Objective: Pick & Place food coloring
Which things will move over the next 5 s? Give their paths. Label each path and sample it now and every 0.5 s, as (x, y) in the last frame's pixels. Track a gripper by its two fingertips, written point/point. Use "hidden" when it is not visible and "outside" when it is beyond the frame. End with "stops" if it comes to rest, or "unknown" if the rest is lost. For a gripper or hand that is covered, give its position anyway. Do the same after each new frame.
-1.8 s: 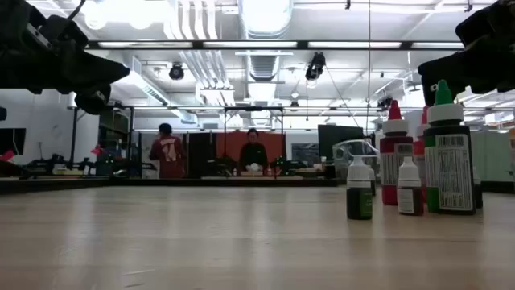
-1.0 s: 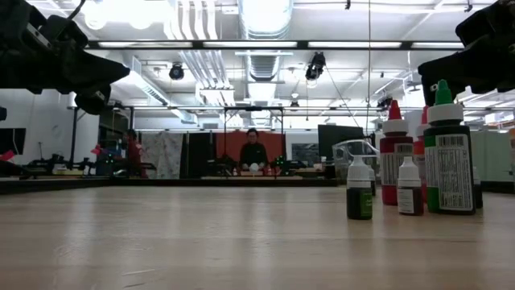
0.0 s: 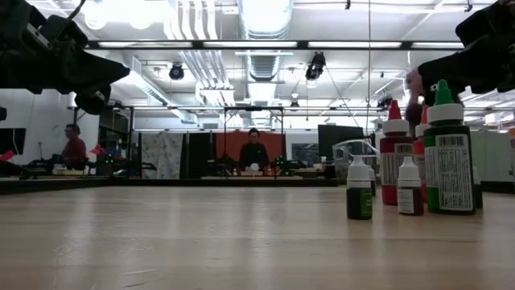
right gripper: (418, 71)/(419, 68) (418, 71)/(419, 68) (418, 71)/(419, 68) (430, 52)/(429, 48) (442, 33)/(438, 29) outside outside outside outside outside outside

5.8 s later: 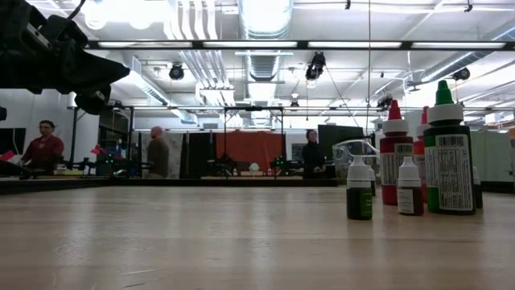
right gripper: outside outside outside outside outside (363, 48)/(366, 48) (371, 57)/(374, 58) (373, 72)/(376, 73) (378, 81)/(381, 81) (387, 87)/(390, 87) (394, 100)/(398, 100)

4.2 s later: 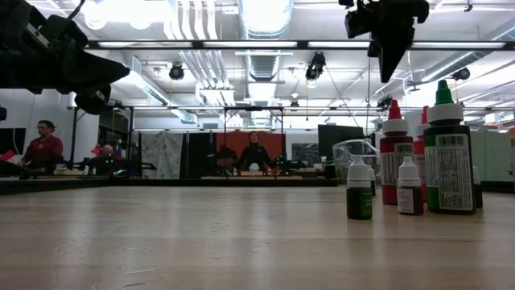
yellow food coloring bottle: hidden hidden hidden hidden hidden hidden hidden hidden hidden (356, 89) (354, 114)
right gripper: (383, 82)/(386, 82) (389, 91)/(393, 91) (397, 108)/(402, 108) (403, 129)/(412, 129) (405, 137)/(416, 137) (406, 139)/(415, 139) (406, 139)/(414, 139) (395, 124)/(402, 124) (376, 97)/(381, 98) (357, 71)/(360, 72) (353, 97)/(356, 98)

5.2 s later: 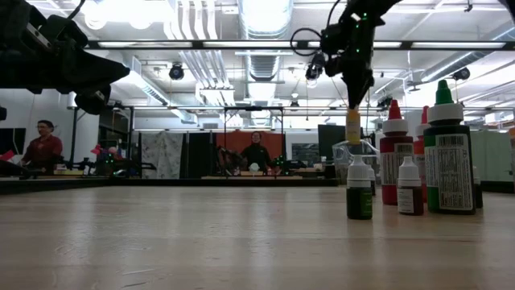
yellow food coloring bottle: (353, 123) (348, 141) (346, 151) (346, 156) (345, 160) stops
right gripper: (352, 108)/(354, 109) (344, 126)/(348, 127) (342, 139)/(346, 139) (342, 143)/(348, 144) (343, 147)/(350, 148) (341, 148)/(354, 149) (343, 144)/(352, 144) (359, 125)/(366, 125) (376, 106)/(379, 106) (391, 89)/(394, 89) (389, 57)/(393, 58)

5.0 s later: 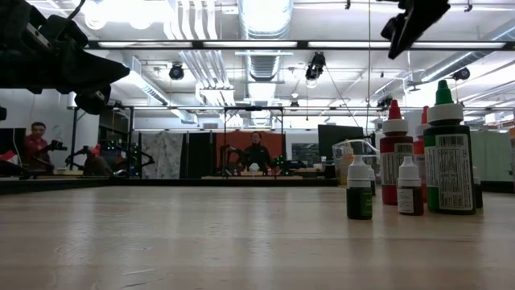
right gripper: (389, 57)/(393, 58) (398, 37)/(403, 38) (394, 32)/(398, 32) (396, 38)/(409, 29) (412, 57)/(433, 39) (417, 73)/(440, 59) (417, 88)/(445, 77) (417, 104)/(451, 93) (416, 120)/(457, 109) (416, 125)/(451, 115) (417, 129)/(445, 122)

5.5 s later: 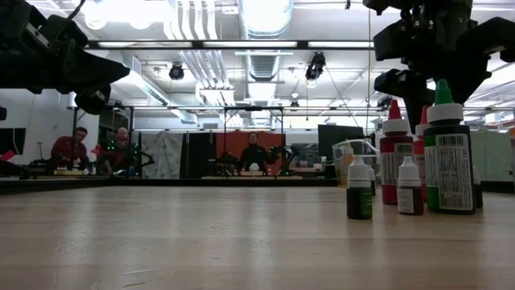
pink-red food coloring bottle: (427, 157) (425, 143) (413, 105) (385, 74) (371, 88) (369, 111) (364, 130) (364, 138) (364, 144) (364, 151) (365, 155)
right gripper: (417, 134)/(439, 129) (415, 118)/(435, 113) (403, 80)/(420, 76) (381, 51)/(390, 49) (370, 67)/(375, 67) (368, 92)/(372, 93) (360, 113)/(364, 114) (359, 122)/(364, 122) (360, 130)/(365, 130) (360, 138)/(367, 138) (360, 143)/(368, 143)

